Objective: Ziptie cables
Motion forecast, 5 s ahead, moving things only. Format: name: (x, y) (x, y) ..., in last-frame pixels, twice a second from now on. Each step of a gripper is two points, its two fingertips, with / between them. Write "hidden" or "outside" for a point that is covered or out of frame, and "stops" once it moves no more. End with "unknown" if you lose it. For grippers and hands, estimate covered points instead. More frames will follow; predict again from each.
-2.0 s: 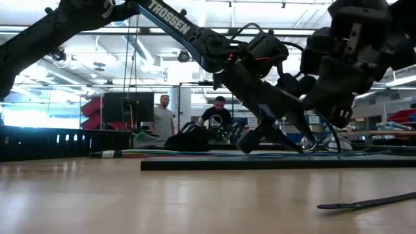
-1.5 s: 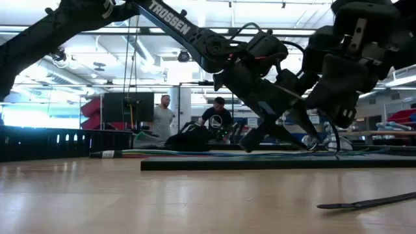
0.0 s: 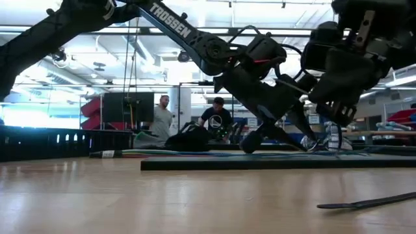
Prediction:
black zip tie: (318, 105) (325, 102) (323, 107) (310, 118) (281, 105) (231, 42) (196, 66) (163, 87) (140, 98) (129, 123) (132, 151)
left gripper: (307, 151)/(317, 142) (302, 151)/(314, 144) (285, 149)/(296, 144) (249, 123)/(256, 120) (222, 67)/(224, 65) (189, 34)/(191, 32) (175, 27)/(177, 24) (163, 21)/(165, 18) (159, 22)/(162, 19) stops
right gripper: (309, 99)/(308, 96) (316, 97)/(314, 95) (313, 102)/(312, 99) (302, 114)/(301, 112) (272, 94)/(270, 92) (223, 11)/(222, 8) (190, 25)/(189, 22) (158, 43)/(158, 41) (133, 78)/(133, 75) (119, 90)/(119, 97) (131, 78)/(129, 100)

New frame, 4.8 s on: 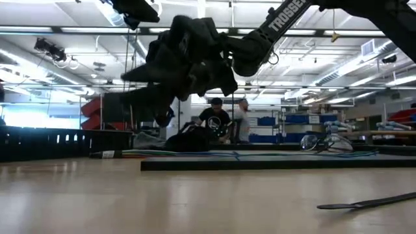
multicolored cable bundle: (234, 155) (234, 155) (234, 155) (244, 145) (255, 135) (265, 123) (272, 116) (269, 127) stops
left gripper: (157, 23)/(160, 20) (157, 23)/(160, 20) (157, 23)/(160, 20) (158, 21)/(161, 19) (159, 20)/(162, 18) (156, 40)/(159, 37) (153, 64)/(156, 60) (147, 101)/(154, 99) (144, 133)/(154, 132) (143, 147)/(160, 146) (148, 149)/(161, 148)
right gripper: (121, 77)/(120, 99) (146, 81)/(143, 101) (164, 147)/(174, 144) (188, 132)/(195, 130) (212, 118)/(215, 117) (232, 93)/(235, 92) (248, 79)/(251, 79) (246, 102)/(250, 102) (243, 105)/(247, 105) stops

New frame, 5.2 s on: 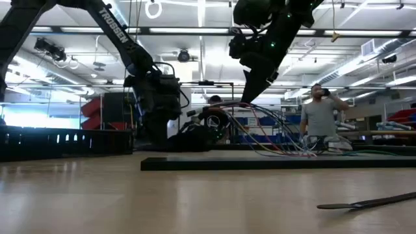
black zip tie: (133, 154) (138, 150) (181, 133) (210, 124) (229, 120) (211, 134) (207, 138) (203, 140) stops
multicolored cable bundle: (268, 128) (270, 129) (278, 113) (269, 117) (257, 124) (240, 141) (238, 147) (239, 151) stops
left gripper: (150, 150)/(162, 149) (161, 146)/(164, 146) (210, 107)/(212, 106) (222, 95)/(224, 94) (228, 92)/(230, 90) (212, 116)/(214, 115) (209, 119)/(210, 118) (205, 120)/(207, 119) stops
right gripper: (241, 106)/(244, 106) (246, 108)/(249, 108) (259, 73)/(262, 73) (245, 80)/(248, 80) (227, 93)/(230, 93) (198, 124)/(201, 124) (191, 136)/(193, 135) (190, 128)/(190, 126) (206, 119)/(202, 117) (224, 144)/(216, 139) (233, 158)/(223, 146)

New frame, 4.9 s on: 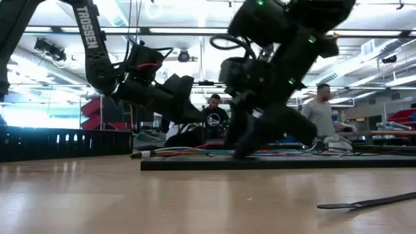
right gripper: (234, 158)/(225, 146) (227, 157)/(218, 146) (218, 154)/(211, 145) (222, 155)/(214, 148) (219, 156)/(212, 151) (213, 156)/(207, 150) (226, 157)/(221, 150) (218, 156)/(214, 150) (211, 155)/(207, 149) (202, 152)/(200, 147) (198, 141)/(198, 138)

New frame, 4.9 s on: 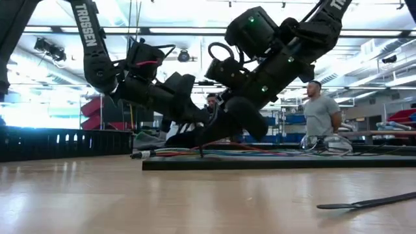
black zip tie: (201, 140) (208, 136) (214, 133) (218, 127) (216, 119) (216, 118) (216, 117) (216, 113) (215, 108) (216, 103) (219, 100)
multicolored cable bundle: (241, 151) (241, 150) (241, 149) (240, 147) (240, 144) (240, 143) (240, 143) (240, 141) (240, 138) (240, 135) (241, 134)
left gripper: (209, 120)/(211, 118) (212, 116)/(214, 115) (215, 113)/(217, 111) (216, 109)/(218, 107) (214, 106)/(216, 104) (214, 105)/(215, 103) (213, 103)/(215, 101) (213, 100)/(215, 98) (214, 96)/(215, 94) (216, 92)/(217, 90) (220, 89)/(221, 87)
right gripper: (196, 142)/(196, 140) (206, 136)/(205, 133) (215, 129)/(215, 127) (221, 120)/(220, 117) (220, 108)/(219, 106) (220, 108)/(219, 105) (220, 107)/(220, 104) (220, 102)/(220, 100) (220, 95)/(220, 92) (221, 90)/(220, 87) (223, 89)/(222, 86)

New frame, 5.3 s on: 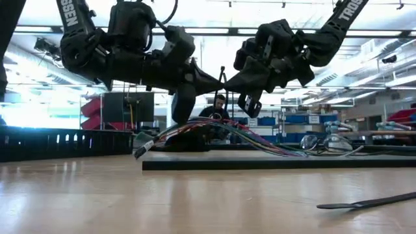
black zip tie: (221, 99) (222, 98) (222, 99) (221, 100) (220, 100) (220, 100) (220, 101) (219, 102) (219, 105) (218, 108) (219, 110)
left gripper: (222, 87)/(224, 85) (221, 88)/(222, 86) (222, 89)/(223, 87) (222, 90)/(223, 88) (222, 91)/(223, 89) (222, 91)/(223, 89) (221, 91)/(223, 89) (221, 92)/(222, 90) (220, 96)/(221, 93) (220, 100)/(221, 97) (220, 102)/(221, 99)

